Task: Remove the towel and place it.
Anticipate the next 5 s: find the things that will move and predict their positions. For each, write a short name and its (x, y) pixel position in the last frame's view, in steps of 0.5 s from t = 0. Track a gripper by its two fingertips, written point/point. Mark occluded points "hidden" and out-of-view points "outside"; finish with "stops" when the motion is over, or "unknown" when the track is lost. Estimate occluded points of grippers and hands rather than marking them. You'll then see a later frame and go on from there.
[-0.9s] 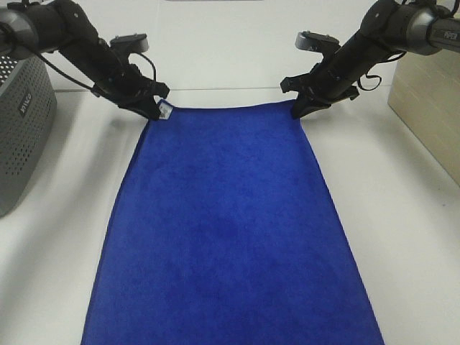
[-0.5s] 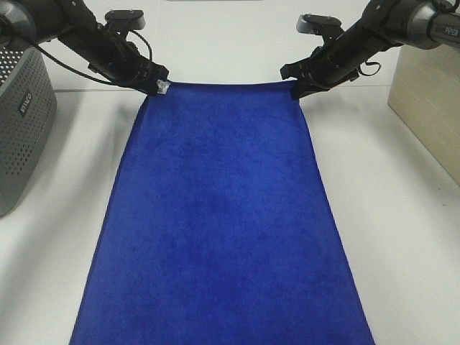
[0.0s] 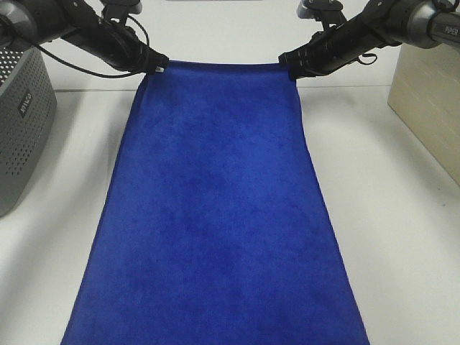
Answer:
left gripper: (167, 63)/(162, 69) (167, 55)/(164, 62) (167, 58)/(165, 64) (168, 64)/(165, 69) (169, 69)/(166, 75) (167, 67)/(165, 74) (167, 67)/(163, 75) (151, 72)/(115, 65) outside outside outside
right gripper: (287, 70)/(291, 78) (278, 51)/(284, 59) (277, 58)/(283, 66) (275, 66)/(281, 73) (274, 74)/(280, 81) (276, 73)/(284, 83) (273, 82)/(287, 89) (281, 68)/(313, 68) outside outside outside

